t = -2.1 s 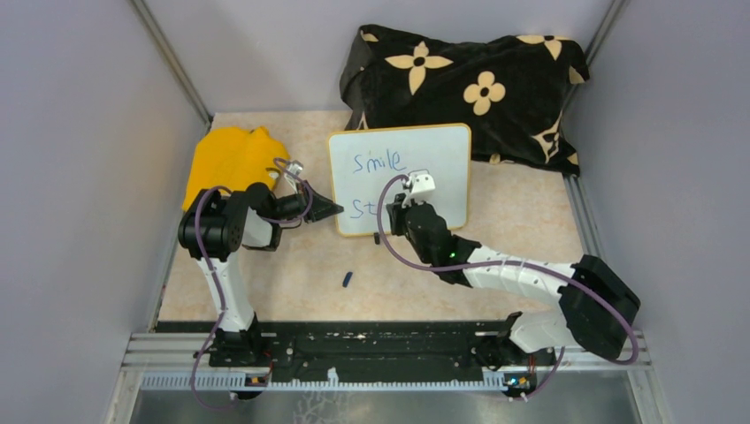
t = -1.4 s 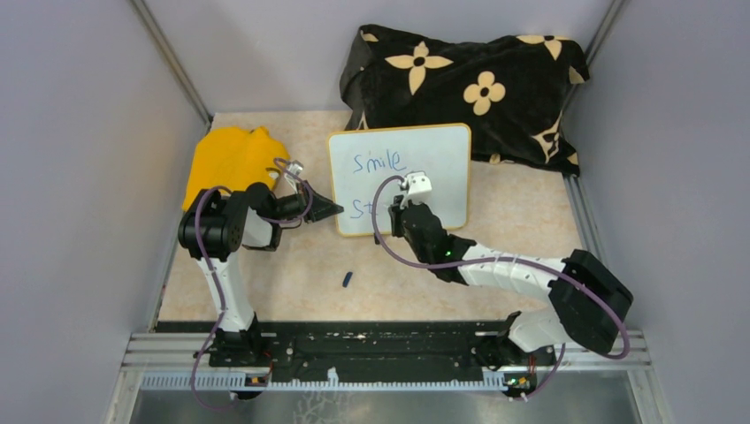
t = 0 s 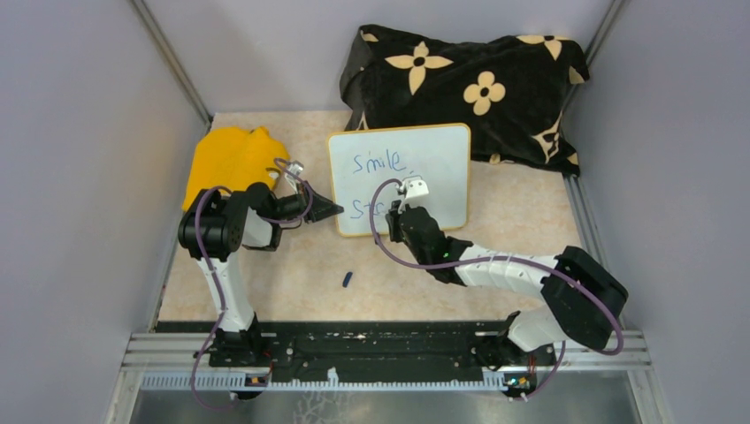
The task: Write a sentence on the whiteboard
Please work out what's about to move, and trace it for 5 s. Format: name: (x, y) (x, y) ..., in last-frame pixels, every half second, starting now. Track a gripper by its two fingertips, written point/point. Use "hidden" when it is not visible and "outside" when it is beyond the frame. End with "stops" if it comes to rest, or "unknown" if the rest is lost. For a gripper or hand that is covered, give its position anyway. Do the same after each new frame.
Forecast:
marker pen: (394, 210) (394, 207) (395, 207) (396, 207) (398, 206) (401, 202) (400, 202) (400, 204) (403, 207) (407, 205) (409, 199)
robot's right gripper: (390, 214)/(392, 213) (392, 209)/(394, 209) (392, 206)/(395, 206) (392, 207)/(395, 206) (396, 210)/(399, 209) (398, 204)/(401, 204) (397, 204)/(399, 204) (397, 206)/(400, 205) (402, 212)/(404, 212) (403, 206)/(406, 205) (406, 200)/(409, 199)

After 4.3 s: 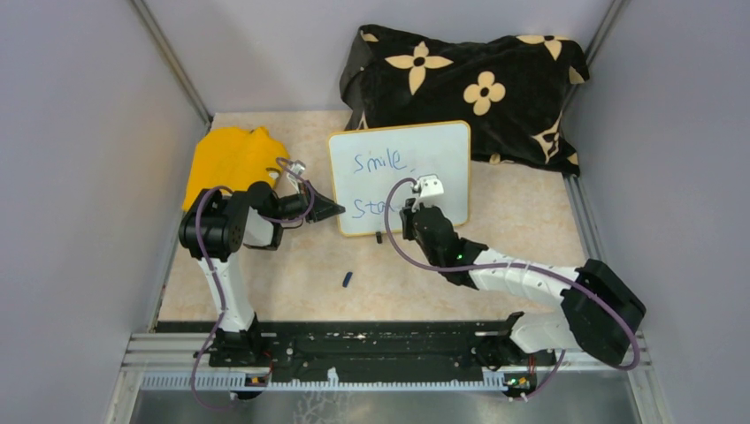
marker pen: (407, 208) (409, 199) (408, 199) (408, 207) (398, 212) (406, 207) (421, 204) (421, 202) (419, 201) (418, 201) (423, 210)
robot's right gripper: (404, 211)/(406, 210) (405, 200)/(408, 199) (405, 200)/(408, 200) (404, 210)/(406, 210) (394, 218)/(397, 218) (394, 215)/(397, 215) (422, 201)/(425, 201) (417, 200)/(420, 199) (415, 200)/(418, 199) (415, 200)/(418, 200) (420, 211)/(422, 211)

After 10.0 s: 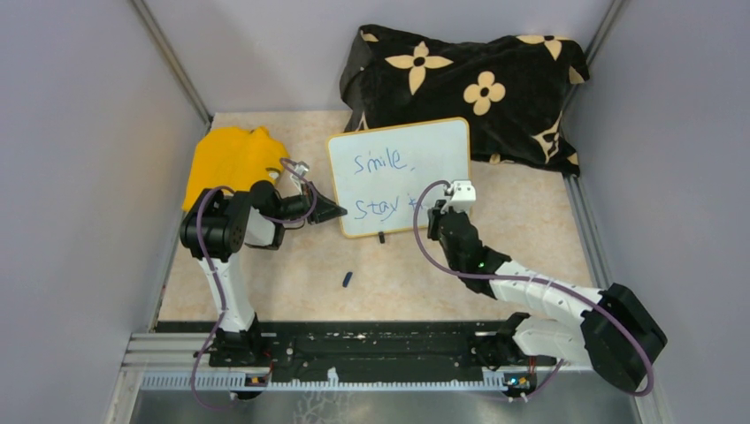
marker pen: (435, 210) (436, 206) (437, 205) (438, 208) (438, 208) (437, 204) (440, 201) (441, 201) (442, 204) (445, 203) (450, 194)
robot's right gripper: (432, 210)/(435, 210) (434, 204)/(437, 204) (435, 205)/(438, 205) (435, 207)/(437, 207) (435, 210)/(438, 210) (434, 204)/(436, 204) (437, 201)/(440, 202) (438, 202)/(440, 202) (440, 207)/(442, 207) (443, 202)/(446, 203) (453, 189)/(456, 189)

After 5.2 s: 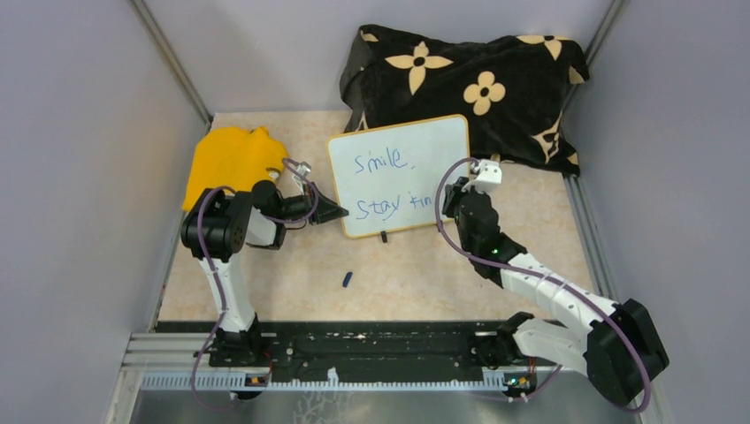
marker pen: (452, 189) (449, 190) (449, 190) (450, 195) (451, 204) (450, 202) (448, 200) (447, 201) (449, 204) (450, 197) (450, 197)
robot's right gripper: (450, 185)/(453, 186) (447, 188)/(449, 189) (447, 189)/(449, 189) (448, 196)/(450, 196) (449, 206)/(452, 207) (448, 201)/(451, 202) (444, 201)/(446, 201) (444, 206)/(447, 206) (449, 209)/(452, 209) (449, 197)/(452, 197) (452, 191)/(455, 191)

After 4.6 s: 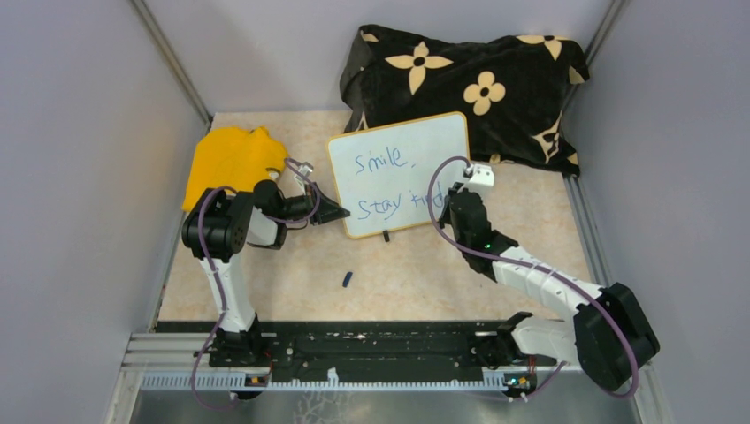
marker pen: (450, 194) (450, 198) (440, 199) (431, 200) (432, 197) (432, 197) (432, 197) (434, 197) (441, 197) (455, 211) (464, 224)
robot's right gripper: (449, 197)/(452, 197) (450, 191)/(452, 191) (426, 202)/(429, 202) (427, 198)/(430, 198) (429, 195)/(432, 195) (430, 195)/(433, 195) (430, 196)/(433, 196) (431, 198)/(433, 198) (436, 192)/(439, 192) (458, 211)/(461, 211) (466, 221)/(468, 222)

